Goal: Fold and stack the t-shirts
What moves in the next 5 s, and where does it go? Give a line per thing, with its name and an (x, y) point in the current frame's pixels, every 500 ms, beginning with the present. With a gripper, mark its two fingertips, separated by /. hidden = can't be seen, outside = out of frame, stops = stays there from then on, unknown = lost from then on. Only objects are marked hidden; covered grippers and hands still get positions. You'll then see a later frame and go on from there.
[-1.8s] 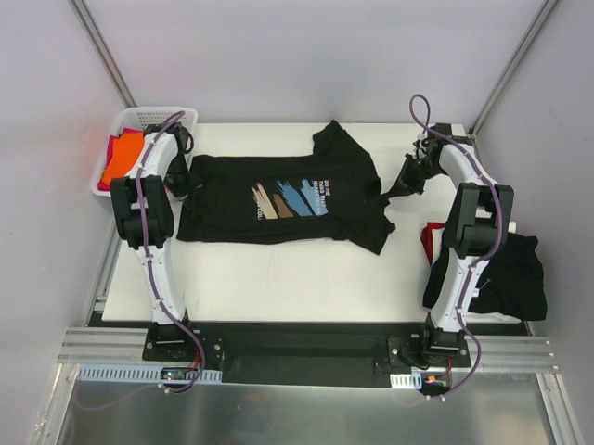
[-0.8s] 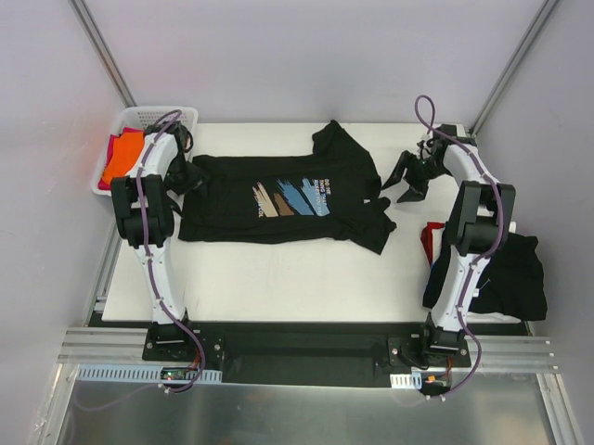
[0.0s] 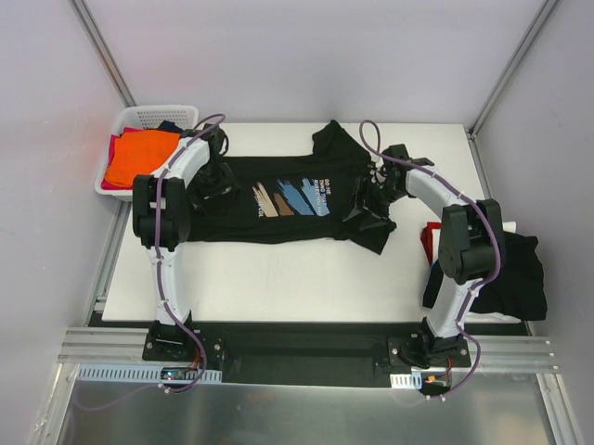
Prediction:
robot's left gripper: (206, 214)/(233, 203) (205, 213)/(232, 202) (205, 213)/(232, 202) (204, 216)/(232, 204) (204, 216)/(232, 205) (204, 216)/(232, 205) (204, 216)/(232, 205) (205, 216)/(232, 205) (212, 214)/(229, 207) (223, 214)/(224, 214) (224, 228)/(225, 228)
robot's right gripper: (344, 220)/(360, 227) (349, 221)/(366, 228) (355, 225)/(372, 233) (352, 223)/(366, 229) (343, 212)/(356, 217) (352, 214)/(353, 215) (356, 182)/(359, 183) (361, 187)/(377, 194) (377, 211)/(377, 211) (358, 226)/(358, 226) (366, 252)/(366, 252)

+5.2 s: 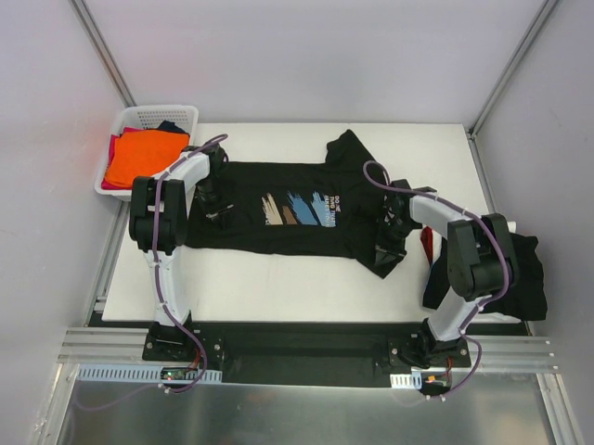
robot's left gripper: (224, 228)/(225, 228) (217, 232)/(227, 228) (209, 209)/(237, 196) (212, 213)/(240, 201) (214, 214)/(242, 203) (215, 218)/(243, 208) (202, 235)/(232, 223) (183, 237)/(210, 223) (192, 232)/(204, 226) (197, 230)/(202, 227) (197, 223)/(204, 220)
robot's right gripper: (375, 265)/(375, 265) (375, 255)/(379, 256) (382, 218)/(383, 219) (379, 224)/(379, 224) (380, 207)/(380, 207) (375, 201)/(376, 201) (365, 229)/(365, 229) stops

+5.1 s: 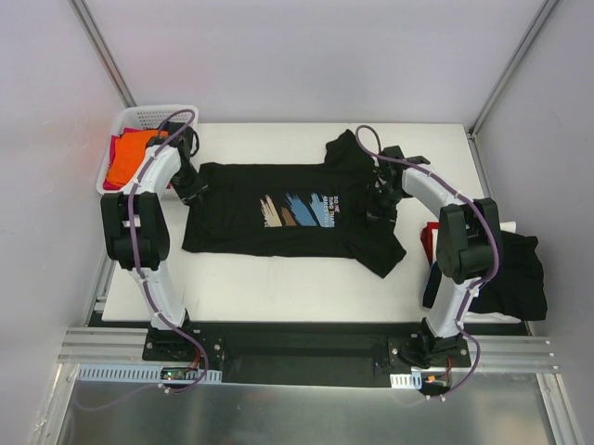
robot's left gripper: (196, 207)/(202, 203) (188, 235)/(209, 224) (198, 231)/(206, 227) (202, 229)/(203, 228) (199, 208)/(200, 207) (201, 213)/(203, 212) (198, 211)/(202, 210) (185, 208)/(207, 199) (213, 237)/(225, 232) (218, 237)/(225, 234) (215, 249)/(223, 246)
robot's right gripper: (366, 230)/(366, 230) (368, 237)/(368, 237) (368, 237)/(368, 237) (368, 237)/(368, 237) (367, 237)/(367, 237) (368, 237)/(368, 237) (369, 238)/(369, 238) (364, 239)/(364, 239) (361, 240)/(361, 240) (351, 246)/(351, 246) (355, 244)/(355, 244)

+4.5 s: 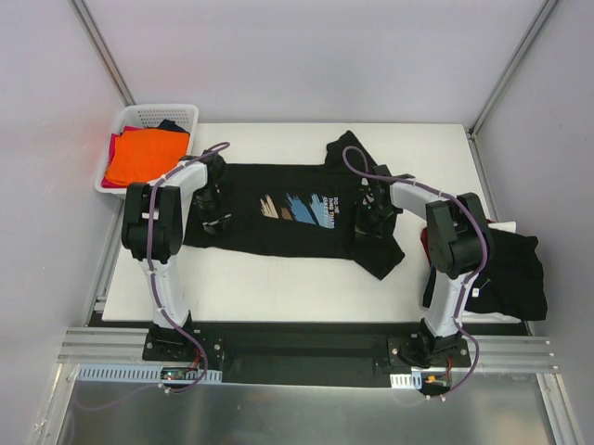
black t-shirt with brushstroke print: (301, 208) (299, 212) (306, 219) (311, 225) stops
robot's left gripper: (218, 237)/(225, 235) (215, 250)/(223, 247) (220, 252)/(228, 250) (227, 256)/(234, 254) (219, 263)/(234, 259) (208, 204)/(239, 192) (194, 184)/(222, 175) (201, 182)/(228, 177) (205, 186)/(225, 182) (206, 186)/(214, 184) (207, 185)/(209, 185)
robot's right gripper: (351, 246)/(351, 246) (356, 244)/(356, 244) (376, 256)/(376, 256) (384, 271)/(384, 271) (381, 266)/(391, 272) (375, 201)/(395, 214) (377, 192)/(395, 206) (376, 205)/(395, 220) (376, 206)/(395, 220) (375, 207)/(394, 221) (373, 211)/(392, 225)

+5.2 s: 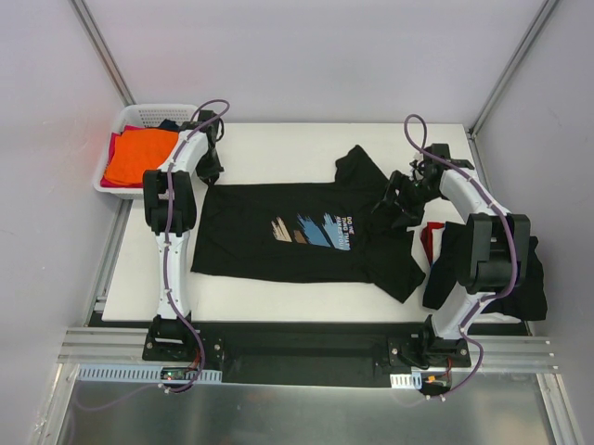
robot's left gripper: (207, 185)/(209, 185) (208, 189)/(210, 189) (215, 189)/(217, 188) (216, 189)/(220, 188) (237, 169)/(243, 168) (233, 194)/(238, 194) (232, 201)/(237, 201) (234, 211)/(239, 211) (236, 212)/(241, 212) stops
robot's right gripper: (373, 212)/(392, 225) (378, 186)/(391, 195) (379, 166)/(387, 173) (378, 163)/(384, 172) (377, 178)/(382, 182) (377, 177)/(384, 183) (381, 160)/(387, 167) (385, 159)/(390, 166) (386, 150)/(388, 157) (378, 153)/(379, 161) (377, 159)/(378, 162)

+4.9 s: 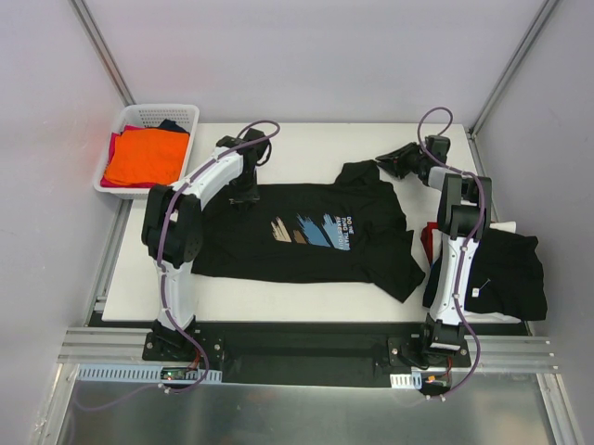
robot's right gripper: (377, 158)/(378, 162) (376, 151)/(380, 165) (381, 159)/(384, 169) (377, 159)/(378, 166) (371, 148)/(373, 159) (367, 149)/(369, 156) (362, 151)/(362, 155) (363, 157)/(363, 157) (387, 143)/(388, 145) (375, 157)/(375, 158) (362, 159)/(362, 159)

